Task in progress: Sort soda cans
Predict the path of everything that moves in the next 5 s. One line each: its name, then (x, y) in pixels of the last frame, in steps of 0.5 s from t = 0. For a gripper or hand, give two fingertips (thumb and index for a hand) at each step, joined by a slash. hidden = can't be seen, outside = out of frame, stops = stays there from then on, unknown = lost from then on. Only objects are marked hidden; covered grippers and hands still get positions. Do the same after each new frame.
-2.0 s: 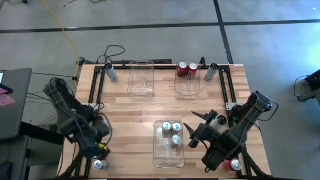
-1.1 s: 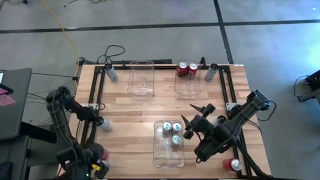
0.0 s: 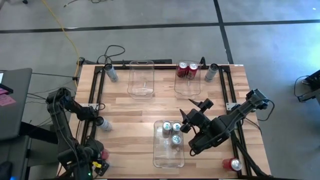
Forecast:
silver can with blue tab: (101, 165) (101, 165) (101, 165) (101, 165) (103, 166) (113, 160) (131, 146) (149, 134) (157, 137) (164, 140) (165, 141)
robot's left gripper: (95, 159)/(103, 166) (93, 160)/(103, 167) (93, 160)/(103, 168) (95, 164)/(102, 169) (96, 164)/(103, 169) (106, 157)/(112, 164) (126, 135)/(130, 143) (143, 125)/(146, 133) (151, 128)/(153, 136) (158, 134)/(160, 142) (159, 135)/(161, 143)
robot's right gripper: (180, 109)/(189, 99) (180, 109)/(189, 99) (180, 110)/(189, 100) (180, 110)/(189, 100) (180, 110)/(189, 100) (184, 116)/(192, 105) (188, 126)/(195, 114) (189, 127)/(196, 116) stops

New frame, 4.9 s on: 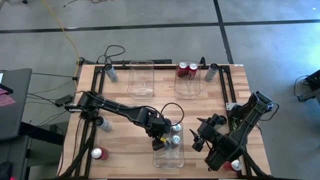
robot's left gripper: (159, 135)/(161, 143) (159, 133)/(160, 141) (160, 133)/(161, 143) (156, 133)/(156, 143) (154, 132)/(154, 143) (154, 134)/(154, 145) (156, 135)/(155, 145) (156, 133)/(155, 145) (161, 133)/(160, 147) (161, 133)/(160, 146) (162, 134)/(162, 143)

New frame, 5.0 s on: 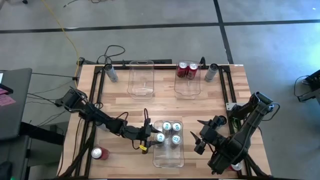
silver can with blue tab: (161, 140) (165, 142) (169, 143) (167, 141) (166, 139) stops
robot's left gripper: (162, 134)/(162, 143) (166, 135)/(165, 145) (171, 138)/(170, 147) (169, 134)/(170, 144) (169, 132)/(169, 145) (156, 133)/(157, 147) (129, 116)/(132, 129) (118, 90)/(125, 100) (110, 76)/(119, 82) (114, 72)/(123, 78) (111, 66)/(120, 72)
robot's right gripper: (190, 131)/(198, 120) (190, 131)/(198, 120) (191, 131)/(198, 120) (190, 131)/(198, 120) (190, 131)/(198, 120) (189, 129)/(197, 119) (185, 121)/(194, 112) (181, 108)/(191, 100) (182, 99)/(191, 91) (184, 80)/(192, 72) (177, 79)/(183, 70)

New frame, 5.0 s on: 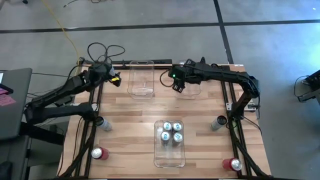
robot's left gripper: (111, 66)/(120, 72) (105, 67)/(115, 71) (105, 69)/(115, 72) (105, 68)/(115, 69) (107, 69)/(118, 70) (107, 59)/(118, 62) (105, 65)/(117, 67) (102, 65)/(114, 68) (103, 66)/(115, 68) (103, 67)/(115, 68) (107, 70)/(116, 71)
robot's right gripper: (177, 79)/(183, 70) (179, 83)/(183, 73) (175, 86)/(177, 77) (177, 85)/(180, 76) (178, 88)/(180, 78) (180, 91)/(181, 81) stops

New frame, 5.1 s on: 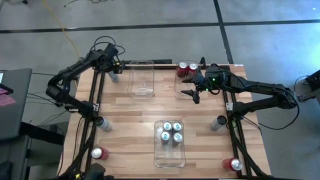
tall slim can with black top: (113, 73) (114, 74) (125, 63) (134, 61) (138, 68) stops
robot's left gripper: (108, 71)/(116, 73) (110, 69)/(118, 71) (120, 59)/(128, 61) (130, 57)/(137, 60) (133, 61)/(139, 64) (132, 62)/(140, 66) (131, 57)/(140, 61) (122, 54)/(132, 60) (115, 86)/(120, 96) (107, 106)/(109, 118) (104, 115)/(105, 127)

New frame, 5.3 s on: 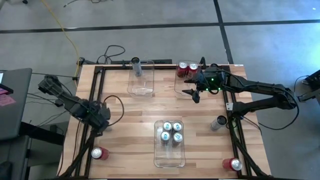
tall slim can with black top: hidden hidden (104, 123) (103, 120) (111, 115) (124, 90) (139, 73) (147, 66) stops
operator's hand: outside outside outside outside outside outside outside (137, 175)/(125, 169) (139, 168)/(127, 161) stops
robot's left gripper: (100, 116)/(101, 128) (97, 114)/(101, 125) (99, 115)/(102, 125) (98, 114)/(103, 122) (104, 109)/(109, 114) (115, 82)/(122, 88) (136, 67)/(142, 73) (145, 60)/(148, 67) stops

